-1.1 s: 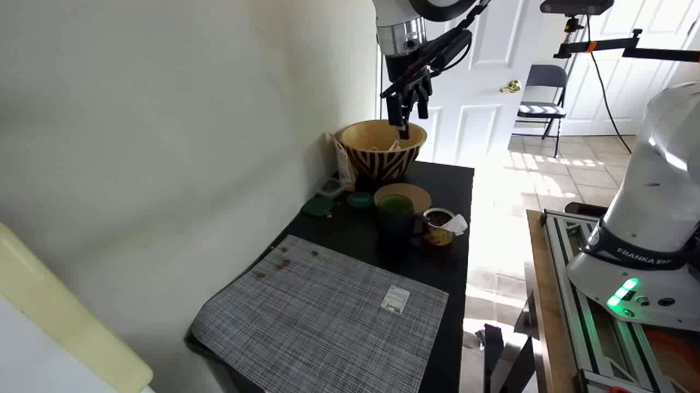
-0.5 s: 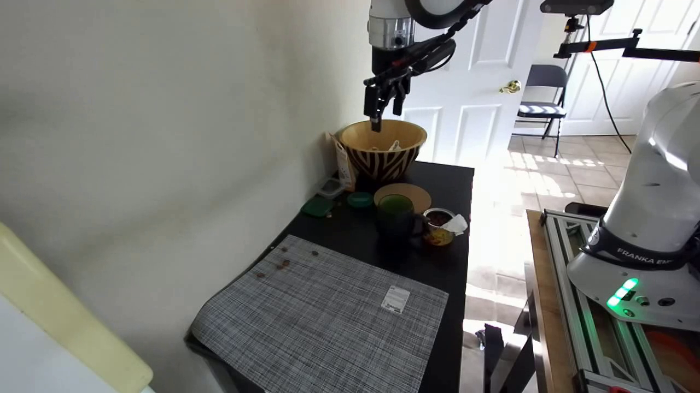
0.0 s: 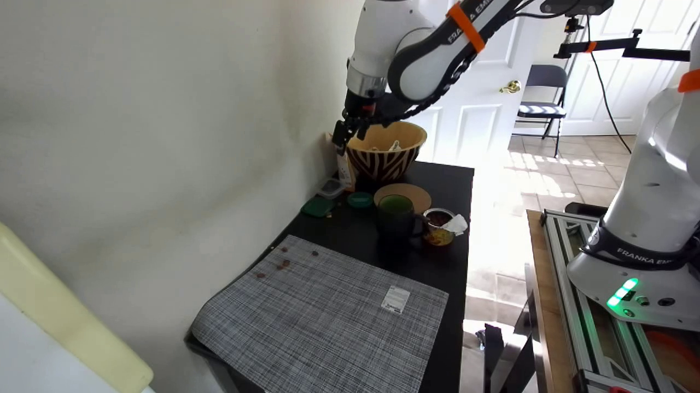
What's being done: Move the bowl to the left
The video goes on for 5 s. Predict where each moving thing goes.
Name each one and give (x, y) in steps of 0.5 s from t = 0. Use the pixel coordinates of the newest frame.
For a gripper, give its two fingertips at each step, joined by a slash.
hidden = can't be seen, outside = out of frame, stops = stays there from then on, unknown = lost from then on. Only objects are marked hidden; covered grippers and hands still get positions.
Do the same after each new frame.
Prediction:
gripper: (359, 138)/(341, 153) (368, 166)/(351, 183) (356, 167)/(340, 185) (336, 185)/(325, 205) (334, 195)/(325, 216) (329, 189)/(319, 210) (332, 184)/(320, 204) (329, 190)/(316, 207) (322, 194)/(316, 202) (317, 194)/(316, 196) (313, 200)/(312, 202)

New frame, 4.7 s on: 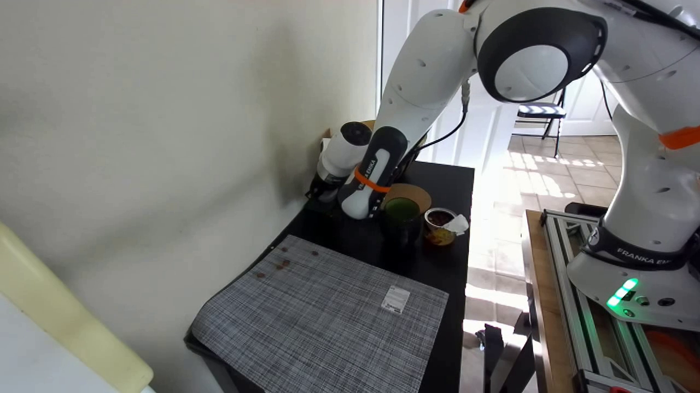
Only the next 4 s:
small clear plastic bowl: (326, 192) (315, 198) (305, 203) (293, 217) (305, 259) (323, 274) (333, 268) (339, 281) (337, 290)
gripper: (315, 197)/(314, 198) (319, 196)/(317, 197) (324, 184)/(322, 186) (286, 229)/(285, 231) (320, 289)/(320, 292) (322, 287)/(323, 290) (340, 289)/(340, 292) (342, 294)/(342, 297) (339, 301)/(339, 321)

